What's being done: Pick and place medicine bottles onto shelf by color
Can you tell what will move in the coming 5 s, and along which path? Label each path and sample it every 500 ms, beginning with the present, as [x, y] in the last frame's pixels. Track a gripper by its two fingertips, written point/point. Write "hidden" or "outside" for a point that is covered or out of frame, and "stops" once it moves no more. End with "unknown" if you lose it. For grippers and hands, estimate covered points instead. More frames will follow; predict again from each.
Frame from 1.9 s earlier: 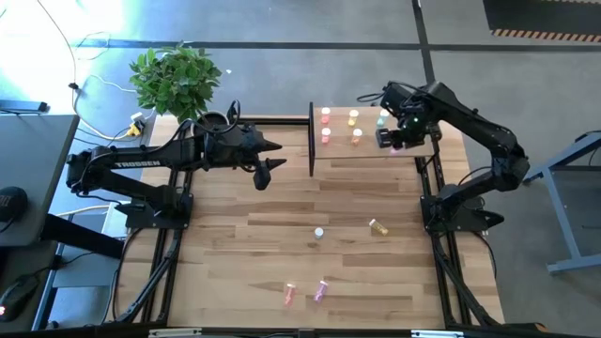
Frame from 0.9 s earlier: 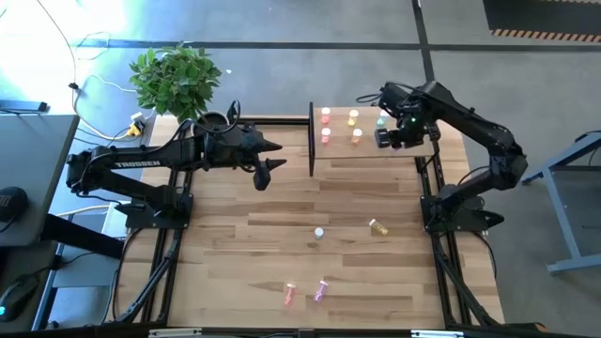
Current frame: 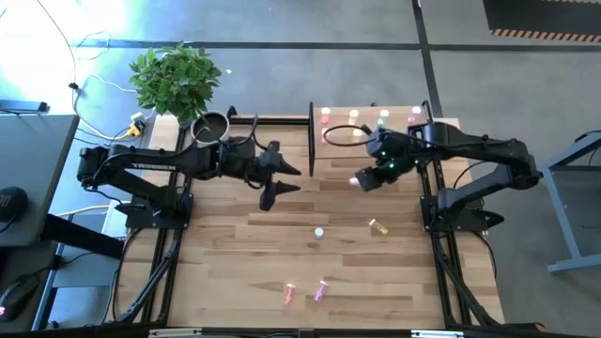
pink bottle with white cap: [359, 179] [334, 186] [320, 194] [313, 196] [313, 196] [313, 196] [311, 192] [316, 175] [318, 144] [309, 116] [305, 110]
robot's left gripper: [301, 174]/[301, 188] [313, 184]/[312, 197] [314, 183]/[313, 196] [312, 193]/[309, 205] [311, 194]/[310, 204] [311, 196]/[310, 202] [311, 195]/[310, 201] [313, 178]/[312, 184] [313, 146]/[315, 151] [305, 119]/[309, 124] [302, 111]/[306, 116]
robot's right gripper: [364, 185]/[370, 183] [339, 191]/[343, 187] [324, 198]/[327, 194] [319, 199]/[322, 195] [319, 199]/[323, 195] [320, 200]/[323, 196] [318, 195]/[323, 189] [319, 168]/[326, 162] [325, 127]/[333, 123] [325, 104]/[332, 101] [323, 95]/[329, 91]

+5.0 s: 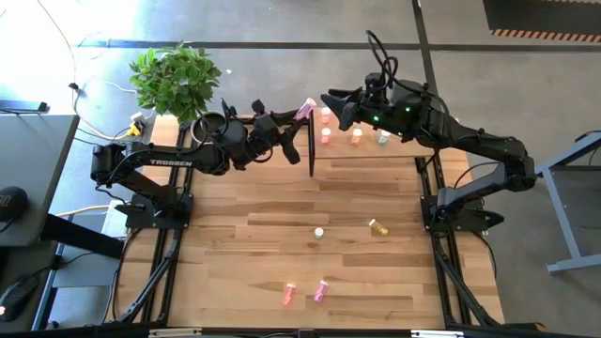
robot's left gripper: [302, 111]/[306, 116] [304, 116]/[308, 122] stops
robot's right gripper: [323, 95]/[329, 91] [312, 107]/[319, 104] [310, 110]/[317, 107] [311, 109]/[315, 108] [311, 110]/[315, 108] [314, 111]/[317, 109] [353, 98]/[358, 96] [401, 108]/[408, 108] [419, 116]/[427, 116] [416, 127]/[424, 128] [413, 130]/[421, 131]

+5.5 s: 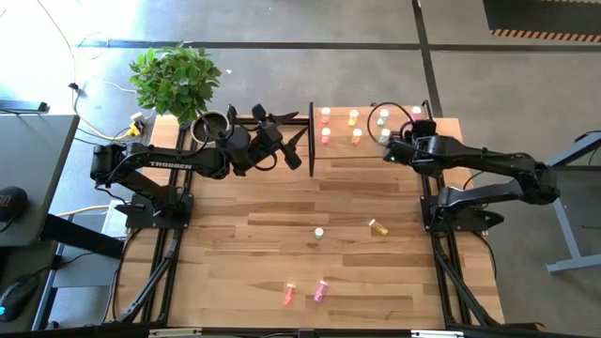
robot's left gripper: [299, 113]/[308, 126] [299, 113]/[308, 126] [299, 113]/[308, 126] [299, 113]/[308, 126] [299, 113]/[308, 126] [299, 113]/[308, 126] [299, 113]/[308, 126] [299, 113]/[308, 126] [295, 121]/[303, 135] [292, 148]/[296, 162] [283, 176]/[284, 189]
robot's right gripper: [414, 129]/[422, 130] [409, 130]/[416, 130] [414, 131]/[421, 132] [413, 131]/[421, 132] [410, 133]/[420, 135] [411, 133]/[421, 134] [411, 128]/[421, 129] [415, 118]/[425, 119] [398, 128]/[408, 127] [376, 148]/[384, 147] [366, 174]/[374, 172]

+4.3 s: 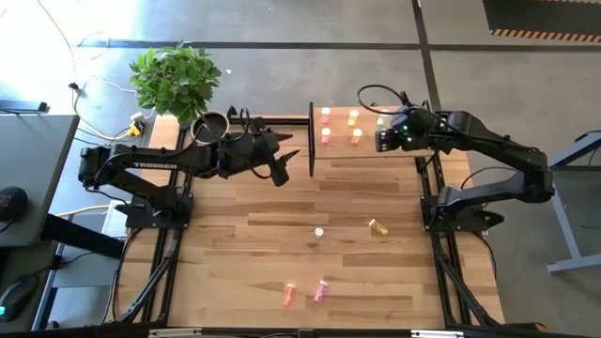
robot's left gripper: [294, 137]/[299, 150] [288, 166]/[290, 179] [277, 192]/[277, 206] [272, 212]/[270, 227] [260, 220]/[259, 234] [257, 224]/[256, 238] [257, 223]/[256, 237] [257, 222]/[256, 236] [257, 222]/[256, 236] [257, 222]/[256, 236] [258, 217]/[258, 231]
robot's right gripper: [384, 138]/[393, 138] [370, 165]/[377, 162] [359, 191]/[369, 188] [343, 218]/[353, 211] [323, 235]/[328, 223] [315, 234]/[320, 222] [316, 236]/[321, 224] [317, 236]/[320, 228] [316, 236]/[319, 231] [316, 233]/[319, 228] [331, 206]/[335, 201]

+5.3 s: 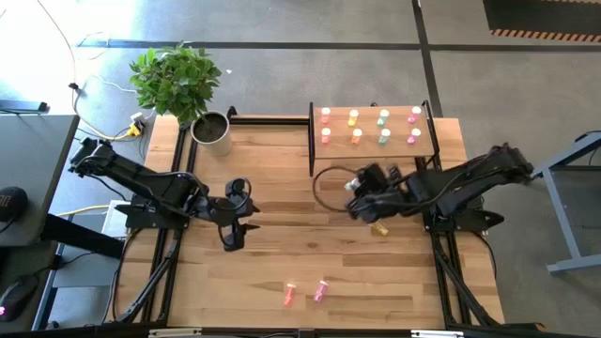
robot's left gripper: [260, 212]/[260, 226] [270, 187]/[272, 200] [275, 160]/[280, 172] [273, 145]/[280, 156] stops
robot's right gripper: [352, 185]/[357, 181] [378, 158]/[383, 154] [395, 150]/[400, 146] [387, 145]/[392, 141] [384, 147]/[389, 143] [384, 144]/[390, 141] [382, 143]/[388, 139] [384, 138]/[390, 135] [385, 147]/[391, 144] [400, 142]/[406, 140] [387, 146]/[393, 144]

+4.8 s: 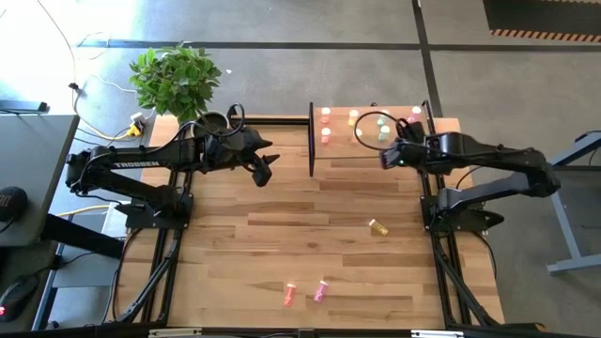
robot's right gripper: [396, 146]/[402, 144] [383, 148]/[389, 145] [385, 146]/[390, 143] [383, 148]/[389, 144] [383, 147]/[390, 143] [382, 148]/[391, 143] [385, 144]/[395, 140] [388, 139]/[399, 135] [407, 145]/[414, 143] [403, 155]/[403, 155] [398, 152]/[398, 152]

